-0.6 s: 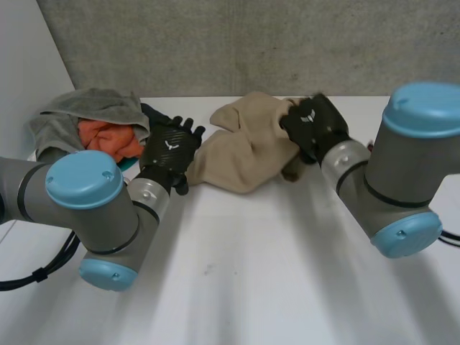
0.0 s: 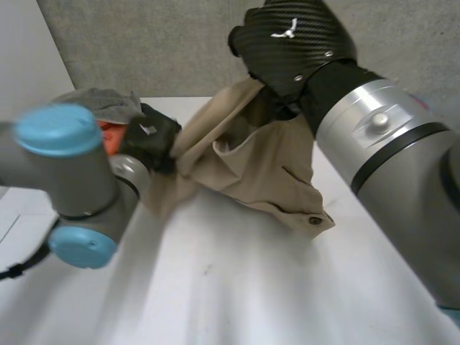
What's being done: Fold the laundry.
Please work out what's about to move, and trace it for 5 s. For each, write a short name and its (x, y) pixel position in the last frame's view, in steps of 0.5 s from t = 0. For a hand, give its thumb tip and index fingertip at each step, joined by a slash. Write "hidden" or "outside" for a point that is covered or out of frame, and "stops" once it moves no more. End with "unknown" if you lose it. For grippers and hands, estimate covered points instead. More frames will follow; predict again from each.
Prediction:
khaki shorts: (241, 157) (245, 171) (249, 185) (248, 187) (244, 179) (241, 163) (229, 86) (234, 75) (230, 131) (250, 189) (261, 225)
left robot hand: (170, 168)/(177, 153) (158, 147)/(161, 112) (146, 126)/(145, 71) (161, 192)/(171, 135) (185, 269)/(206, 224) (176, 195)/(185, 175) (124, 26)/(132, 10) outside (153, 123)/(160, 108) (161, 214)/(178, 189) (180, 245)/(208, 211)
right robot hand: (270, 109)/(255, 78) (291, 114)/(278, 67) (311, 119)/(300, 57) (321, 176)/(304, 118) (320, 234)/(297, 193) (310, 188)/(296, 164) (381, 14)/(374, 3) outside (319, 127)/(306, 111) (349, 204)/(335, 194) (364, 249)/(349, 240)

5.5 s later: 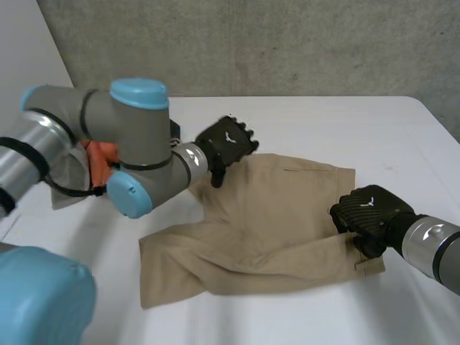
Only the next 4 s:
khaki shorts: (259, 228) (259, 228) (259, 228) (258, 228) (257, 227) (255, 226) (254, 228) (253, 231) (255, 248)
left robot hand: (216, 185)/(256, 144) (208, 187)/(243, 162) (219, 180)/(251, 153) (217, 181)/(245, 152) (196, 188)/(216, 163) (174, 195)/(186, 174) (157, 231)/(182, 182) (155, 299)/(183, 252) (146, 343)/(180, 305)
right robot hand: (357, 243)/(341, 231) (360, 241)/(343, 230) (358, 243)/(342, 232) (355, 245)/(340, 235) (354, 246)/(337, 236) (352, 246)/(335, 238) (348, 247)/(334, 241) (357, 247)/(343, 239) (382, 293)/(364, 290)

